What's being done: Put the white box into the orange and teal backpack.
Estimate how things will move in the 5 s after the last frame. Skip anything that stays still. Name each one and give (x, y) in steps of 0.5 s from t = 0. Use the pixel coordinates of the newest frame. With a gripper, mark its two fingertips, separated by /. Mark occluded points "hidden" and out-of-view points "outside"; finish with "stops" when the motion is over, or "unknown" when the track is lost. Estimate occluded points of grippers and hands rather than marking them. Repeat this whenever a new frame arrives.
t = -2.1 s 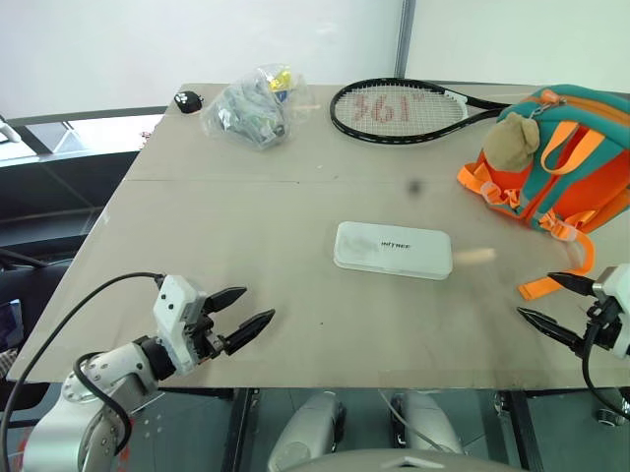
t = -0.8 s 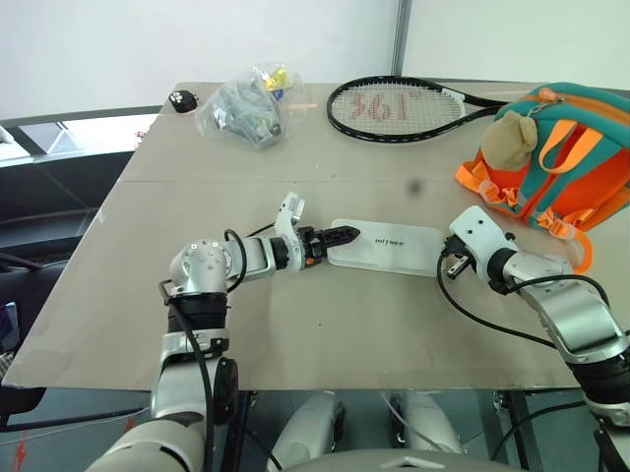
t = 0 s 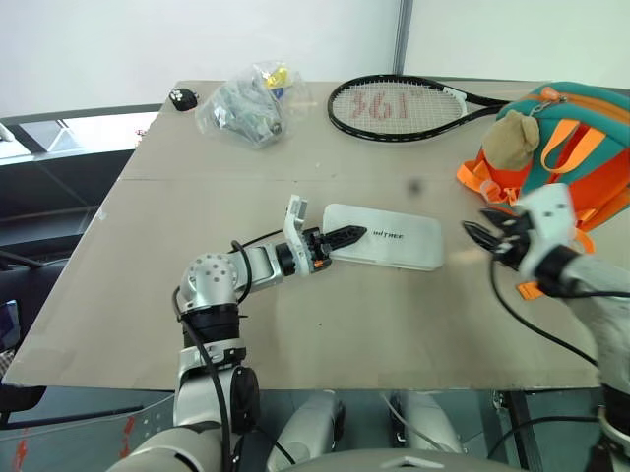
white plastic box: (383, 237) (374, 215) (358, 193) (323, 168) (281, 128) (295, 129) (332, 132) (361, 154) (394, 165) hidden hidden
orange and teal backpack: (561, 161) (555, 147) (541, 132) (505, 137) (445, 160) (447, 169) (460, 176) (467, 179) (464, 179) (445, 175) (444, 169)
tan plush zipper charm: (511, 143) (499, 122) (479, 98) (439, 100) (374, 143) (393, 166) (408, 177) (425, 190) (413, 188) (377, 170) (386, 156)
left gripper: (367, 229)/(359, 234) (359, 209)/(353, 214) (347, 188)/(341, 195) (316, 165)/(311, 173) (273, 131)/(269, 139) (285, 137)/(279, 143) (325, 146)/(317, 150) (354, 166)/(345, 167) (399, 173)/(390, 172) (425, 167)/(418, 161) (387, 176)/(372, 158)
right gripper: (462, 222)/(480, 210) (499, 195)/(534, 179) (483, 156)/(499, 145) (447, 148)/(459, 145) (434, 175)/(457, 167) (472, 198)/(494, 190) (487, 213)/(510, 203) (497, 215)/(519, 205) (491, 212)/(514, 203) (474, 204)/(496, 198) (470, 194)/(491, 187)

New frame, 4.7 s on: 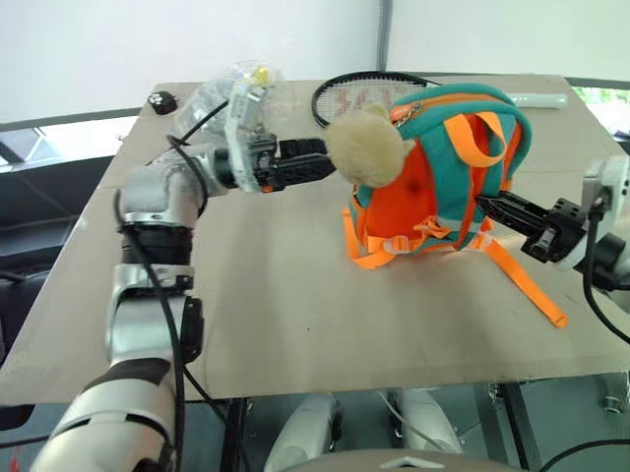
orange and teal backpack: (439, 171) (448, 167) (430, 163) (415, 161) (449, 159) (445, 159) (442, 159) (442, 159) (435, 156) (428, 150) (446, 161)
tan plush zipper charm: (366, 147) (400, 162) (345, 199) (313, 241) (386, 248) (372, 229) (358, 209) (354, 211) (354, 216) (354, 245) (362, 246)
left gripper: (338, 165)/(328, 145) (419, 183)/(402, 167) (360, 212)/(349, 206) (323, 248)/(317, 249) (398, 257)/(392, 257) (385, 238)/(378, 238) (372, 219)/(365, 220) (367, 220)/(361, 222) (368, 224)/(361, 226) (367, 253)/(360, 253) (350, 258)/(331, 247)
right gripper: (475, 199)/(496, 193) (466, 191)/(487, 184) (484, 164)/(497, 158) (497, 143)/(505, 139) (522, 140)/(530, 137) (499, 153)/(519, 143) (477, 167)/(509, 150) (457, 154)/(493, 143) (446, 130)/(476, 129) (447, 118)/(467, 113) (454, 174)/(487, 154)

